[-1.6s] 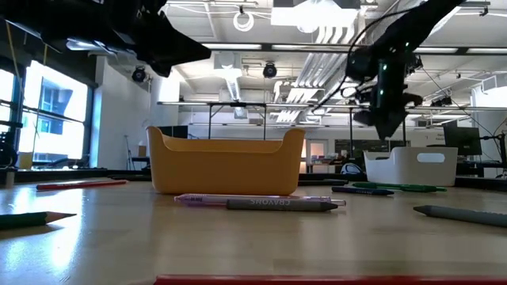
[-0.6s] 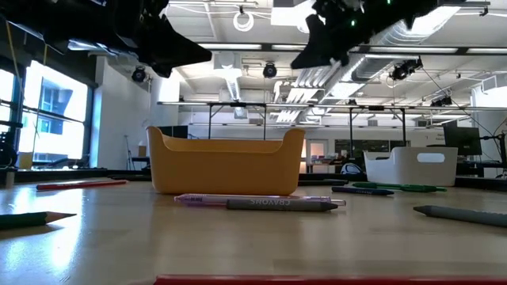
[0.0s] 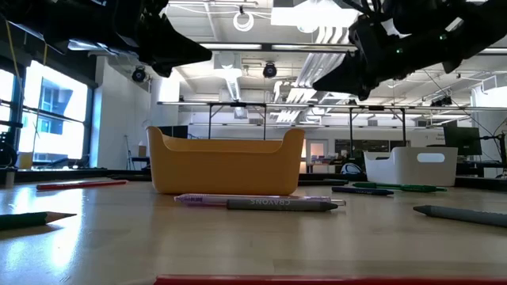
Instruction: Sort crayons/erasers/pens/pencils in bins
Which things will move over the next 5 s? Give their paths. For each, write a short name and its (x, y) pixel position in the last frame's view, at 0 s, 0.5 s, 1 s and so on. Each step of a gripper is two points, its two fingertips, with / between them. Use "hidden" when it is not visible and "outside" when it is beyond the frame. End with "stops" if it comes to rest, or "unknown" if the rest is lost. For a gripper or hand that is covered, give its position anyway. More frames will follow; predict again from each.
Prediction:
dark blue pen: (362, 191) (362, 191) (362, 191) (362, 191) (362, 191) (359, 185) (337, 150) (305, 102) hidden hidden hidden
robot's left gripper: (213, 57)/(213, 57) (213, 57)/(213, 57) (213, 58)/(213, 58) (213, 58)/(213, 58) (213, 58)/(213, 58) (215, 59)/(215, 59) (218, 59)/(218, 59) (204, 74)/(204, 74) (200, 82)/(200, 82) stops
robot's right gripper: (313, 88)/(313, 88) (337, 118)/(337, 118) (377, 116)/(377, 116) (378, 169)/(383, 168) (374, 194)/(380, 191) (372, 198)/(373, 198) (347, 146)/(347, 146) (296, 103)/(297, 103) (259, 144)/(259, 144) (257, 168)/(258, 168) (258, 165)/(261, 164)

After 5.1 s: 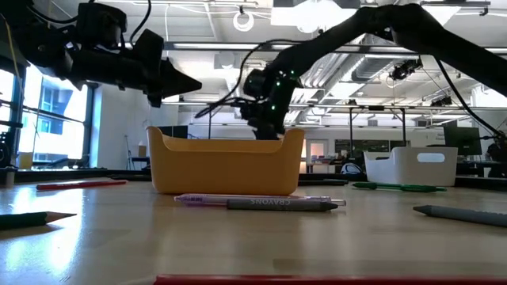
black pen: (138, 177) (138, 177) (138, 177) (138, 177) (138, 177) (138, 177) (138, 174) (139, 165) (179, 110) (219, 56) (256, 13)
robot's left gripper: (201, 83)/(201, 83) (201, 82)/(201, 82) (204, 79)/(204, 79) (177, 113)/(177, 113) (161, 160)/(161, 160) (155, 177)/(154, 178) (154, 179)/(154, 180) (156, 159)/(155, 159) (194, 93)/(194, 93) (245, 16)/(245, 15) outside
robot's right gripper: (258, 157)/(261, 157) (260, 119)/(260, 119) (293, 91)/(293, 91) (297, 76)/(297, 76) (297, 77)/(297, 77) (296, 76)/(296, 76) (295, 73)/(295, 73) (296, 75)/(296, 75) (292, 71)/(292, 71) (281, 29)/(281, 34) outside/(273, 4)

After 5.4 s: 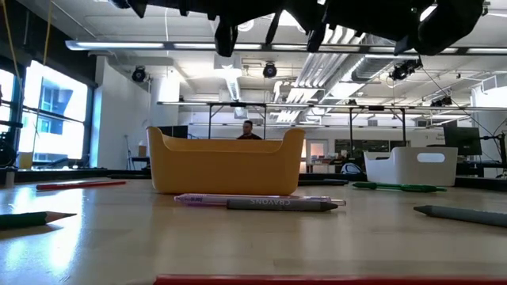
black pen: (278, 15) (285, 36) (302, 59) (378, 105) (400, 133) (406, 146) hidden hidden hidden hidden hidden
robot's left gripper: (284, 7)/(284, 6) (282, 10)/(284, 0) (272, 26)/(274, 20) (267, 42)/(267, 42) (248, 62)/(248, 62) (242, 68)/(242, 68) (242, 68)/(242, 68) (244, 56)/(244, 56) (246, 66)/(246, 66) (235, 59)/(235, 59) (174, 68)/(174, 68)
robot's right gripper: outside outside (295, 30)/(295, 31) (365, 92)/(366, 92) (378, 123)/(379, 123) (385, 146)/(386, 145) (382, 144)/(389, 140) (347, 116)/(352, 116) (321, 89)/(321, 89) (321, 78)/(321, 78) (322, 55)/(322, 55)

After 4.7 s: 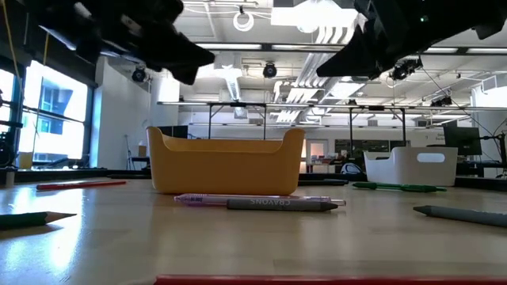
green pencil: (29, 220) (29, 220) (29, 220) (29, 220) (29, 220) (25, 224) (15, 233) (29, 227) (58, 212) (88, 196) (96, 196)
robot's left gripper: (212, 61)/(212, 61) (131, 82)/(131, 81) (6, 112)/(4, 111) outside outside outside outside outside outside (44, 126)/(38, 127) (111, 142)/(90, 148)
robot's right gripper: (317, 73)/(317, 73) (324, 52)/(324, 52) (325, 53)/(325, 53) (326, 50)/(326, 50) (343, 28)/(343, 28) (345, 21)/(345, 21) (345, 21)/(345, 21) (345, 21)/(345, 21) (345, 21)/(345, 21) (349, 25)/(349, 25) (354, 28)/(354, 28)

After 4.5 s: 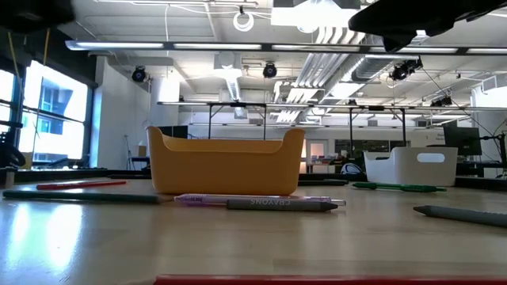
green pencil: (88, 196) (96, 196) (105, 195) (113, 194) (110, 196) (106, 198) (133, 197) (160, 197) (183, 195) (210, 191) (188, 196)
translucent purple pen: (260, 200) (260, 200) (260, 200) (260, 200) (260, 200) (260, 200) (256, 202) (251, 203) stops
gray crayon: (281, 205) (281, 205) (281, 205) (281, 205) (281, 205) (281, 205) (285, 208) (289, 211) stops
robot's left gripper: (44, 126)/(38, 127) (111, 142)/(90, 148) (68, 176)/(55, 179) (94, 197)/(81, 202) (68, 208)/(67, 209) (62, 210)/(62, 210) (72, 201)/(72, 201) (97, 186)/(97, 186) (107, 180)/(107, 180) (92, 182)/(92, 182) (83, 181)/(83, 181)
robot's right gripper: (349, 25)/(349, 25) (354, 28)/(354, 28) (361, 14)/(361, 14) (360, 22)/(360, 22) (355, 30)/(355, 30) (294, 53)/(291, 65) (246, 100)/(248, 112) (217, 150)/(223, 155) (225, 191)/(232, 190) (240, 196)/(246, 191) (240, 198)/(245, 193)

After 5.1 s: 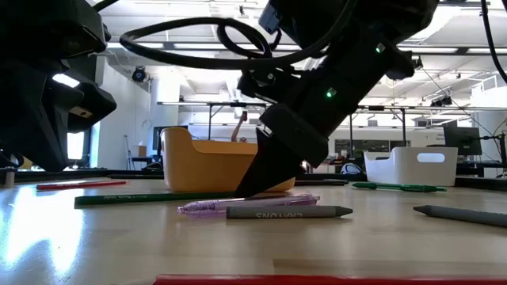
green pencil: (181, 197) (183, 198) (185, 199) (188, 199) (193, 199) (197, 199) (215, 164) (232, 131) (237, 138) (244, 147) (246, 146)
yellow plastic bin: (230, 163) (230, 163) (230, 163) (230, 163) (230, 163) (230, 163) (230, 163) (230, 163) (230, 163) (233, 163) (241, 164)
robot's left gripper: (83, 181)/(83, 181) (103, 190)/(93, 191) (107, 216)/(103, 218) (107, 223)/(107, 223) (110, 224)/(110, 224) (111, 224)/(111, 224) (104, 166)/(93, 166) (115, 80)/(113, 79) (134, 112)/(134, 112) (164, 151)/(164, 151) (179, 146)/(179, 146)
robot's right gripper: (239, 195)/(243, 190) (226, 179)/(231, 174) (236, 165)/(238, 159) (275, 189)/(273, 181) (266, 203)/(264, 197) (266, 205)/(266, 205) (266, 202)/(266, 202) (274, 113)/(274, 113) (269, 143)/(269, 143) (280, 149)/(280, 149) (279, 148)/(279, 148)

